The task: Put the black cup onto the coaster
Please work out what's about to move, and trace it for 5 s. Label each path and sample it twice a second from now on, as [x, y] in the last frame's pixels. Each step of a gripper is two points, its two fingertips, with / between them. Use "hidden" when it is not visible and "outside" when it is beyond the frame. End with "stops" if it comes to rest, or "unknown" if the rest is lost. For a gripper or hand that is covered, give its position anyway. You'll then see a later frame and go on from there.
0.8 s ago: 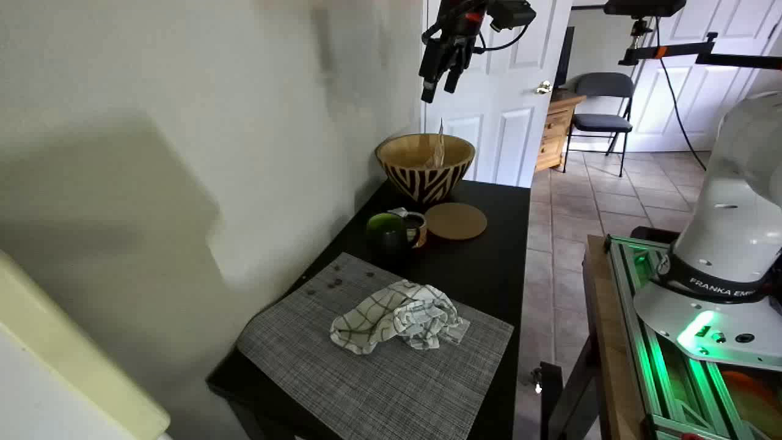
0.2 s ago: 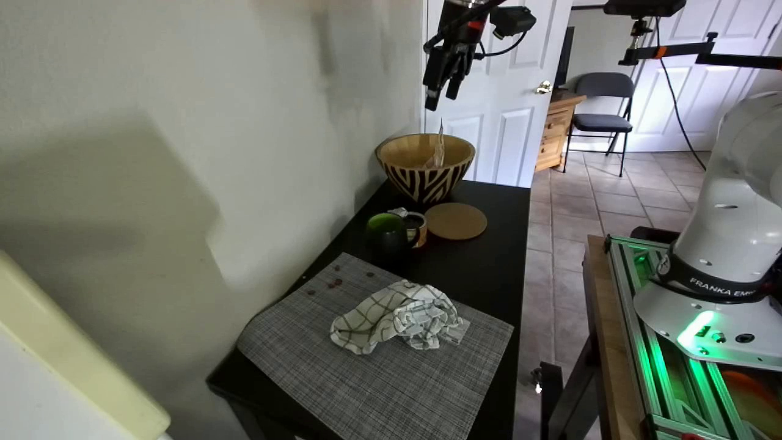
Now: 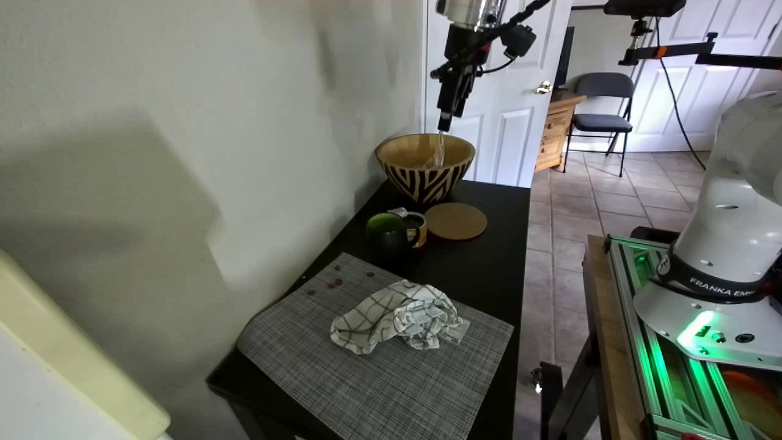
black mug with green interior: [389, 236] [389, 236] [389, 236] [389, 236] [389, 236] [389, 236] [388, 236] [384, 235] [379, 234] [386, 230] [418, 219]
gripper: [456, 117]/[444, 130] [465, 164]/[466, 181] [445, 192]/[445, 212] [434, 198]/[435, 217] [423, 211]/[428, 230] [413, 218]/[420, 238] [406, 221]/[411, 239] [404, 229]/[406, 237] [403, 231]/[404, 236] [396, 225]/[397, 230] [412, 218]/[415, 224]

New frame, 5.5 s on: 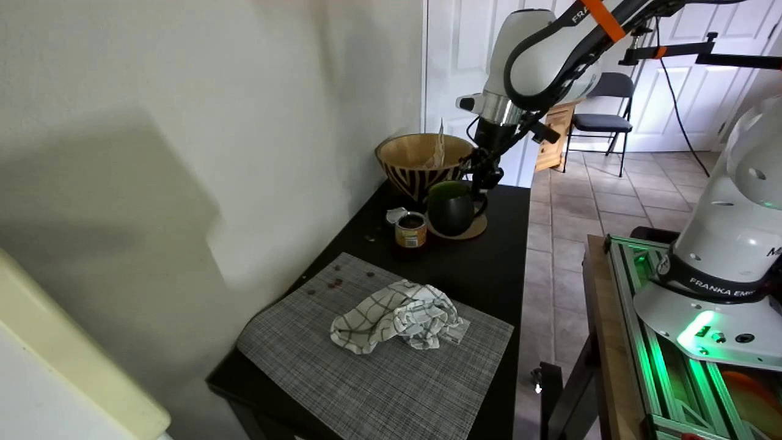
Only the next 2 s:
black mug with green interior: [452, 208] [470, 184] [476, 186] [468, 197] [463, 200]
gripper: [474, 197]/[477, 201] [496, 171]/[496, 175] [498, 181]/[495, 185] [489, 199]/[485, 203] [481, 201]/[477, 204]

